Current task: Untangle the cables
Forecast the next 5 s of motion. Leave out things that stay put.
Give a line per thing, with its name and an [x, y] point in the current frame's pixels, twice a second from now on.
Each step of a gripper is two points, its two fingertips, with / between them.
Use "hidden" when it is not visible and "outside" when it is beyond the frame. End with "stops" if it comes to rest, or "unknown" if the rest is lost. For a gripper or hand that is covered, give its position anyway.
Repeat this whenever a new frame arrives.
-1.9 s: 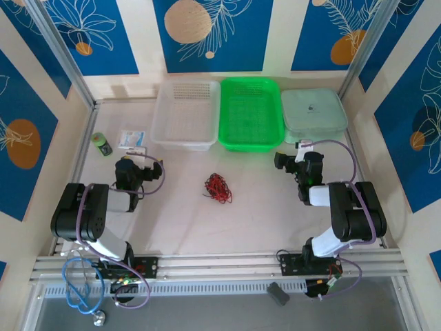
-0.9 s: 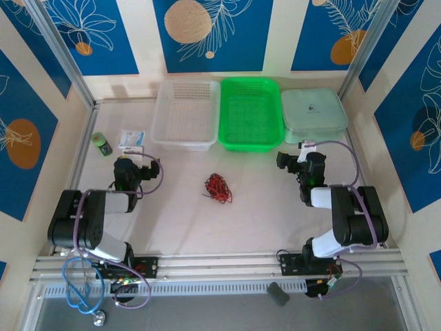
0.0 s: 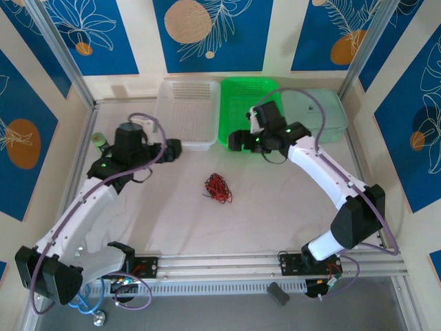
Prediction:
red cable: [218, 189] [218, 189] [218, 191] [218, 192] [215, 199] [217, 201] [218, 199] [209, 190] stops
black cable: [216, 187] [216, 187] [216, 189] [215, 190] [213, 198] [215, 200] [216, 197] [209, 188] [208, 190] [207, 187] [209, 190]
robot's left gripper: [153, 144]/[177, 144] [197, 178]/[216, 178] [208, 185]/[211, 185] [208, 191]/[212, 191] [202, 187]/[217, 188] [194, 188]/[208, 190] [207, 189]/[213, 190] [200, 179]/[200, 179] [199, 182]/[199, 182] [189, 187]/[199, 185] [187, 183]/[207, 182]
robot's right gripper: [234, 144]/[253, 144] [222, 182]/[237, 187] [222, 189]/[235, 194] [223, 188]/[228, 191] [222, 192]/[222, 192] [221, 193]/[221, 193] [221, 192]/[221, 192] [228, 187]/[238, 187] [212, 192]/[224, 194] [217, 189]/[217, 189] [219, 189]/[219, 188]

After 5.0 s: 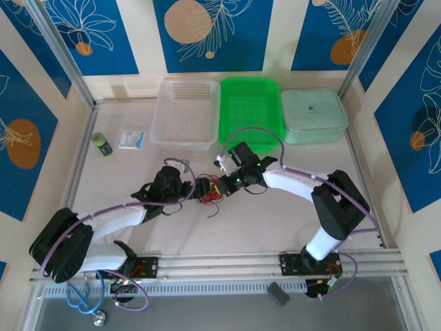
red cable: [209, 191] [211, 190] [208, 192] [205, 192] [204, 191] [206, 188] [209, 190] [213, 191] [217, 191] [220, 191] [222, 188]
black cable: [209, 190] [210, 190] [207, 191] [205, 191] [203, 188] [204, 187] [208, 189] [211, 190] [215, 190] [217, 189] [218, 187]
robot's left gripper: [187, 183]/[207, 182] [196, 187]/[204, 188] [194, 188]/[194, 188] [192, 191]/[192, 191] [191, 194]/[196, 193] [181, 188]/[199, 188] [191, 188]/[194, 189] [202, 188]/[202, 188] [204, 187]/[205, 187] [210, 188]/[211, 188] [204, 183]/[215, 188]
robot's right gripper: [219, 188]/[219, 188] [221, 188]/[221, 188] [222, 188]/[233, 189] [212, 193]/[225, 200] [215, 195]/[215, 195] [215, 187]/[215, 187] [220, 190]/[221, 190] [220, 187]/[228, 188] [228, 185]/[242, 190] [214, 187]/[222, 191] [224, 181]/[225, 181]

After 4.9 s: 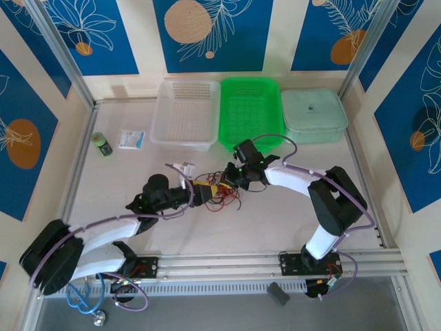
red cable: [222, 191] [222, 181] [222, 183] [222, 185] [221, 187] [218, 188] [215, 189] [217, 190] [223, 192] [227, 190] [224, 191]
black cable: [218, 189] [216, 181] [216, 183] [216, 186] [214, 188] [208, 190] [203, 193] [204, 193] [209, 194] stops
robot's left gripper: [210, 185]/[216, 188] [182, 182]/[200, 185] [192, 190]/[209, 192] [203, 177]/[215, 179] [200, 179]/[201, 180] [180, 178]/[181, 178] [174, 174]/[188, 175] [188, 179]/[204, 182] [201, 188]/[202, 188] [191, 187]/[191, 187] [197, 176]/[212, 182]
robot's right gripper: [223, 182]/[223, 183] [227, 173]/[227, 173] [225, 176]/[226, 176] [227, 180]/[227, 181] [235, 179]/[235, 179] [247, 186]/[251, 189] [234, 179]/[247, 184] [224, 182]/[238, 190] [242, 192]/[243, 193] [248, 191]/[249, 191] [241, 189]/[242, 189]

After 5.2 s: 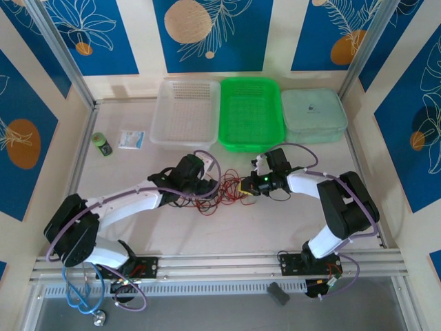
robot's left gripper: [200, 178]/[216, 185] [215, 184]/[215, 184] [192, 181]/[192, 181] [188, 182]/[188, 182] [188, 184]/[188, 184] [179, 186]/[179, 186] [174, 182]/[174, 182] [166, 165]/[189, 165] [168, 183]/[192, 182] [181, 189]/[182, 189] [165, 181]/[165, 181]
robot's right gripper: [240, 189]/[240, 190] [239, 189]/[239, 189] [247, 191]/[247, 191] [241, 180]/[254, 186] [227, 186]/[240, 193] [242, 194]/[242, 194] [242, 189]/[249, 192] [243, 176]/[255, 183] [242, 187]/[255, 193] [253, 191]/[253, 191] [255, 195]/[260, 197]

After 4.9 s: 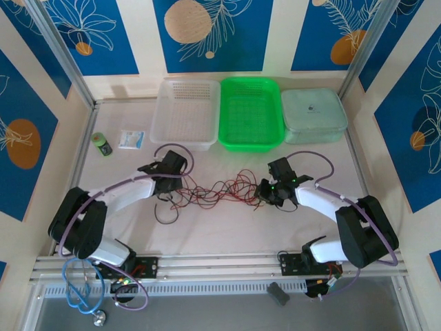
red cable: [221, 191] [216, 191] [218, 191] [223, 191] [232, 191] [238, 191] [240, 192] stops
black cable: [208, 196] [204, 196] [205, 196] [211, 196] [218, 196] [222, 196] [225, 197] [227, 197] [227, 198] [229, 198] [232, 198]
robot's left gripper: [169, 182]/[169, 182] [147, 175]/[170, 171] [166, 181]/[187, 180] [177, 188]/[184, 187] [174, 185]/[178, 185] [164, 179]/[177, 179] [162, 167]/[181, 168] [199, 180]/[214, 184] [197, 192]/[211, 194] [183, 190]/[196, 190] [160, 184]/[173, 183]
robot's right gripper: [257, 195]/[261, 197] [252, 188]/[261, 192] [240, 192]/[250, 195] [251, 195]/[254, 195] [277, 195]/[283, 196] [288, 192]/[297, 195] [277, 180]/[291, 187] [252, 182]/[261, 187] [256, 185]/[265, 191] [266, 186]/[275, 192] [279, 184]/[288, 189]

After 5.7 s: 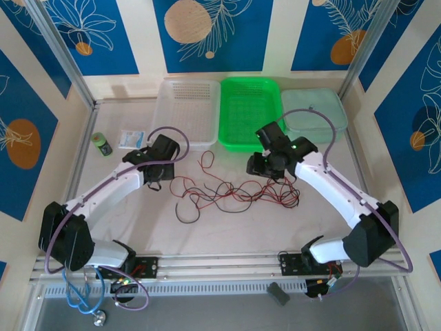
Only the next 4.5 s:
red cable: [241, 190] [246, 190] [251, 191] [256, 191] stops
black cable: [236, 197] [241, 197] [247, 198] [252, 199] stops
robot's left gripper: [149, 171]/[166, 170] [158, 187]/[173, 186] [166, 182]/[166, 182] [147, 179]/[154, 178] [149, 181]/[162, 180] [184, 166]/[200, 170] [184, 164]/[201, 167] [172, 164]/[190, 166] [170, 165]/[189, 167] [173, 167]/[191, 169]
robot's right gripper: [253, 170]/[265, 172] [227, 180]/[239, 180] [233, 192]/[240, 192] [257, 191]/[259, 191] [258, 188]/[264, 188] [250, 178]/[261, 178] [233, 168]/[247, 164] [225, 163]/[237, 159] [230, 161]/[230, 161] [231, 129]/[231, 129]

